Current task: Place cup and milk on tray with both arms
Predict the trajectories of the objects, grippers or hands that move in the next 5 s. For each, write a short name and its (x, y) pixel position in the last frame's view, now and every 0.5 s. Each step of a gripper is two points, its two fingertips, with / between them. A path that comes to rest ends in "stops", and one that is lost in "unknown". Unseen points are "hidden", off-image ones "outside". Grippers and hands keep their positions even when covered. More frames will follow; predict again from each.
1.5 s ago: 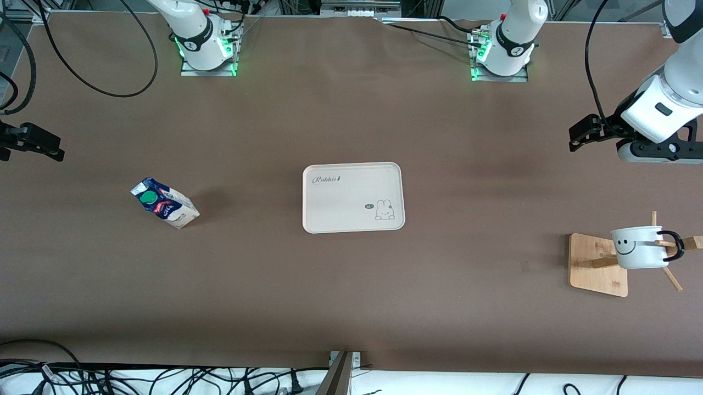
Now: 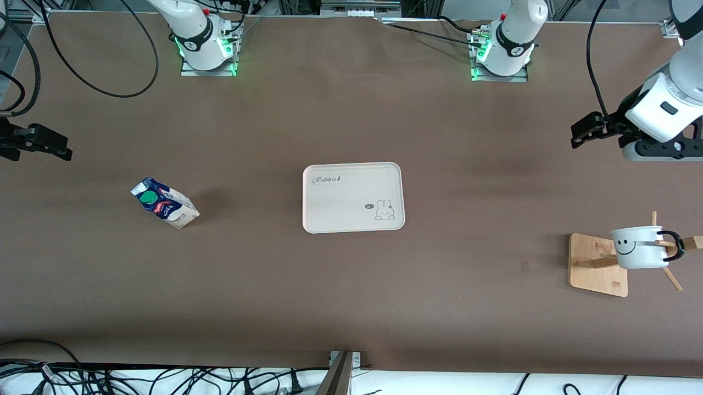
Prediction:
white smiley mug: (643, 247) (643, 247) (643, 247) (643, 247) (643, 247) (643, 247) (643, 247) (644, 251) (642, 248) (625, 233) (609, 219)
robot's left gripper: (574, 145)/(617, 145) (566, 181)/(608, 181) (570, 205)/(608, 197) (590, 207)/(622, 196) (608, 215)/(636, 202) (613, 234)/(635, 219) (617, 246)/(632, 233) (621, 245)/(627, 240) (619, 240)/(621, 238) (605, 220)/(607, 219) (589, 204)/(592, 204)
robot's right gripper: (20, 157)/(68, 157) (51, 174)/(95, 169) (100, 199)/(132, 183) (112, 208)/(140, 188) (114, 210)/(140, 187) (124, 211)/(148, 189) (139, 213)/(163, 191) (141, 215)/(166, 193) (135, 209)/(159, 188) stops

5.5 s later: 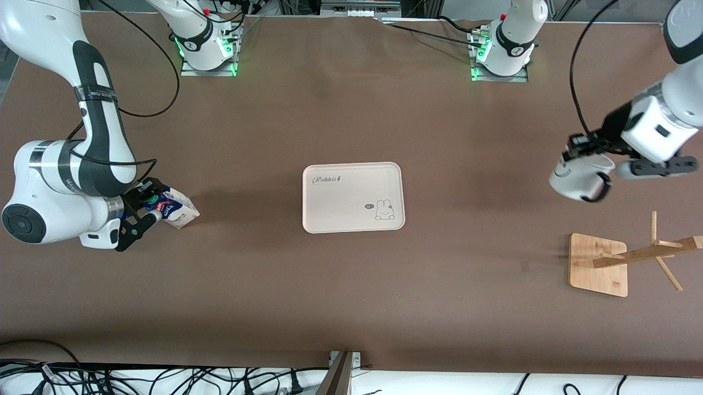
blue and white milk carton: (168, 204) (164, 204) (158, 197) (177, 193) (217, 195) (257, 195) (291, 199) (314, 195) (322, 180) (332, 178) (331, 179)
white smiley mug: (580, 178) (530, 144) (480, 146) (435, 169) (395, 183) (384, 185) stops
robot's left gripper: (566, 160)/(569, 160) (531, 118)/(534, 118) (469, 130)/(472, 129) (413, 173)/(416, 172) (377, 187)/(378, 185) (364, 189)/(367, 187) (366, 203)/(385, 189) (402, 199)/(430, 184) (484, 182)/(521, 184) (538, 152)/(581, 158) (574, 143)/(620, 145)
robot's right gripper: (149, 201)/(163, 188) (146, 196)/(159, 184) (134, 183)/(147, 171) (158, 176)/(171, 166) (204, 178)/(219, 170) (250, 177)/(266, 172) (288, 180)/(304, 178) (314, 179)/(330, 178) (319, 170)/(334, 170) (329, 166)/(344, 168) (329, 170)/(344, 171)

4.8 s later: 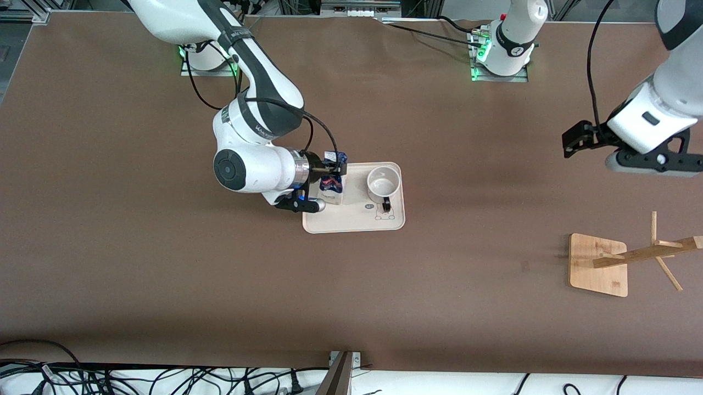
robot's left gripper: (566, 155)/(612, 158) (580, 140)/(625, 141) (581, 138)/(625, 138) stops
robot's right gripper: (329, 167)/(344, 168) (323, 173)/(347, 175) (320, 167)/(349, 168) (271, 151)/(305, 149) (174, 183)/(214, 175) (88, 190)/(135, 182) (73, 194)/(119, 186) (55, 180)/(100, 177) (42, 175)/(88, 175) (32, 175)/(78, 175) (18, 176)/(66, 173)

